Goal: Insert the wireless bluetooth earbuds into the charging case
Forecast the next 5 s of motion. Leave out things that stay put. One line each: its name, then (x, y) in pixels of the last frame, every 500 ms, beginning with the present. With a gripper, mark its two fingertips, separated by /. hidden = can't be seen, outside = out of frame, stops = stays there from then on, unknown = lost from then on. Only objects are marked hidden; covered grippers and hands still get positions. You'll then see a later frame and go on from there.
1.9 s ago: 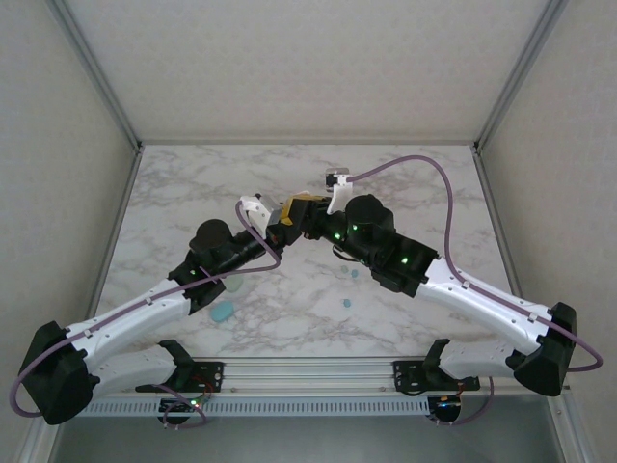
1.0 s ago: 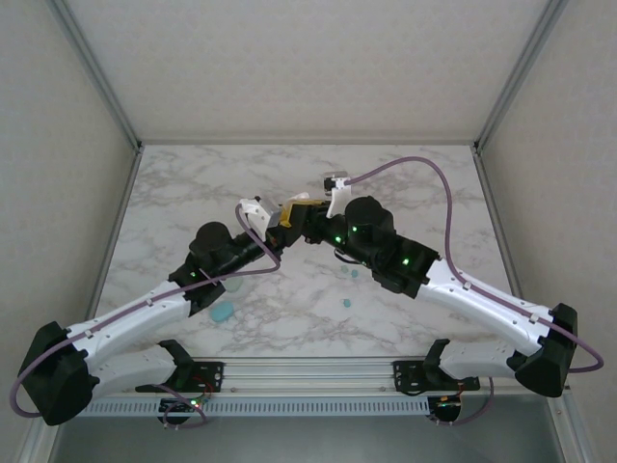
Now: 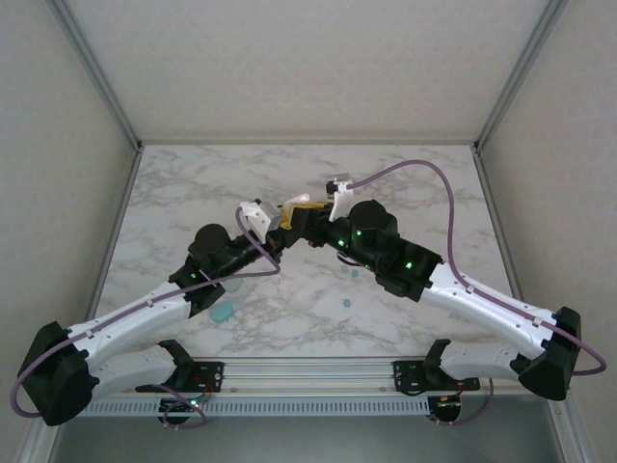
white charging case: (298, 205) (298, 205) (298, 205) (297, 205) (297, 205) (297, 206) (298, 207) (298, 208) (299, 209) (302, 218) (304, 225)
robot's left gripper: (297, 209)/(302, 215) (297, 210)/(302, 215) (296, 209)/(301, 214) (297, 209)/(302, 214) (297, 209)/(302, 214) (296, 210)/(301, 215) (297, 212)/(302, 217) (298, 214)/(302, 219) (298, 215)/(303, 220) (299, 220)/(304, 225) (302, 228)/(306, 235)
robot's right gripper: (289, 210)/(297, 208) (289, 211)/(300, 208) (286, 206)/(297, 204) (287, 203)/(299, 200) (308, 218)/(314, 216) (297, 225)/(305, 223) (296, 224)/(302, 222) (295, 220)/(301, 218) (293, 217)/(300, 216) (315, 201)/(326, 200) (303, 196)/(319, 198)

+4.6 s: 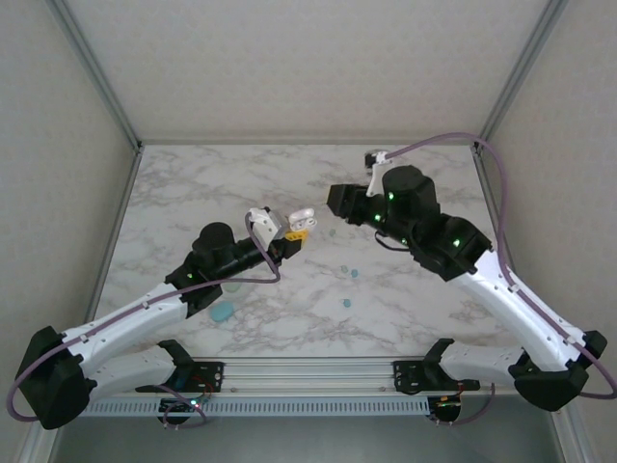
robot's left gripper: (300, 223)/(305, 228) (302, 228)/(306, 235) (302, 227)/(306, 233) (306, 224)/(311, 228) (309, 219)/(314, 218) (305, 224)/(309, 223) (299, 223)/(305, 220) (275, 217)/(289, 215) (204, 220)/(224, 213) (156, 233)/(187, 216) (141, 238)/(171, 216)
robot's right gripper: (326, 192)/(338, 192) (301, 203)/(316, 205) (309, 219)/(320, 219) (347, 223)/(367, 226) (363, 240)/(383, 246) (364, 245)/(384, 253) (360, 243)/(380, 251) (347, 241)/(368, 247) (278, 298)/(286, 276) (237, 314)/(228, 290) (230, 321)/(221, 302)

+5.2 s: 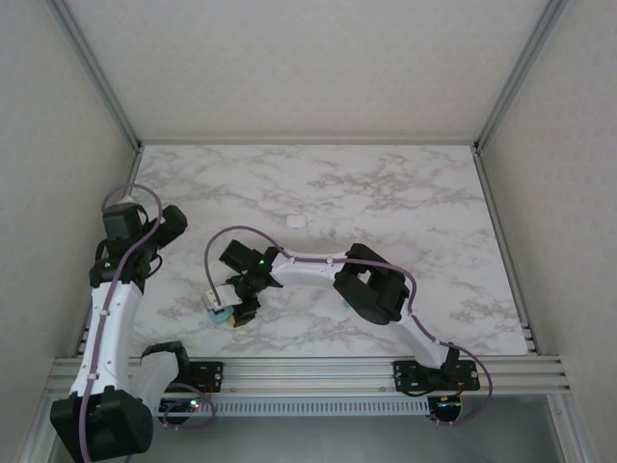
blue charging case: (222, 313) (225, 314) (286, 245) (308, 237) (306, 233) (302, 232) (299, 231) (298, 229) (295, 221) (294, 212) (295, 210)
robot's left gripper: (142, 238)/(172, 216) (146, 238)/(175, 216) (202, 215)/(223, 208) (270, 223)/(276, 248) (286, 225)/(289, 250) (294, 224)/(298, 246) (297, 228)/(300, 243) (297, 229)/(299, 241) (289, 218)/(294, 228) (290, 210)/(296, 219) (290, 209)/(296, 218)
robot's right gripper: (229, 324)/(220, 307) (231, 321)/(227, 310) (285, 260)/(287, 248) (311, 248)/(312, 237) (309, 244)/(310, 232) (306, 244)/(307, 232) (304, 244)/(304, 232) (304, 245)/(305, 230) (310, 226)/(321, 211) (300, 223)/(311, 213) (301, 216)/(313, 207)

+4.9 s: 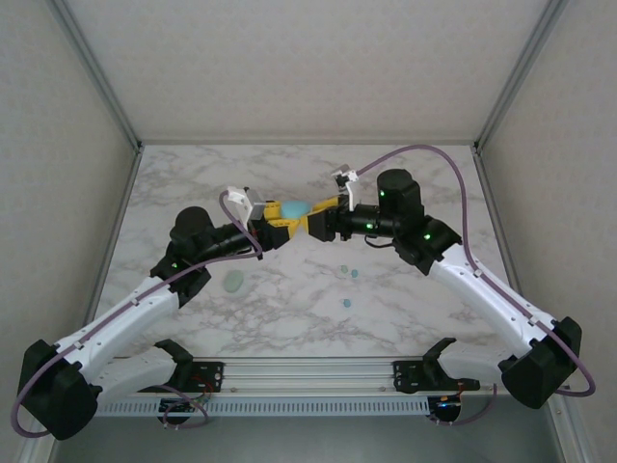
robot's right gripper: (301, 220)/(312, 211) (302, 202)/(316, 194) (353, 186)/(374, 187) (357, 263)/(370, 266) (353, 275)/(364, 277) (352, 273)/(362, 275) (361, 276)/(371, 278) (361, 269)/(372, 272) (352, 272)/(367, 275) (355, 273)/(368, 276) (359, 272)/(371, 274)

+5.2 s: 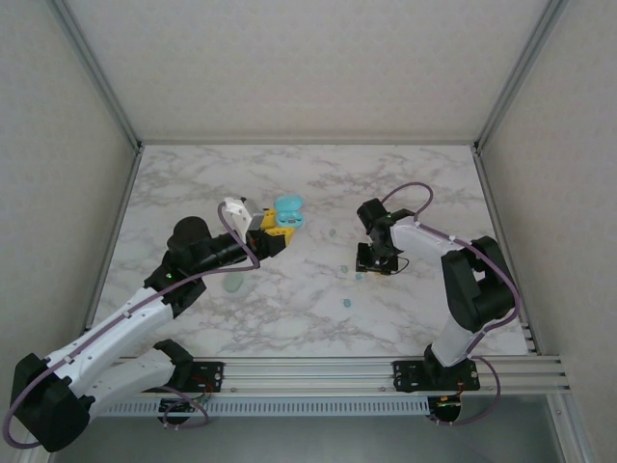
blue earbud: (359, 276) (359, 276) hidden hidden hidden hidden hidden (369, 285) stops
robot's right gripper: (361, 271)/(372, 273) (360, 269)/(372, 271) (350, 270)/(364, 268) (351, 276)/(361, 273) (351, 279)/(358, 278) (353, 282)/(360, 283) (359, 279)/(369, 281) (365, 279)/(377, 281) (363, 280)/(375, 284) stops

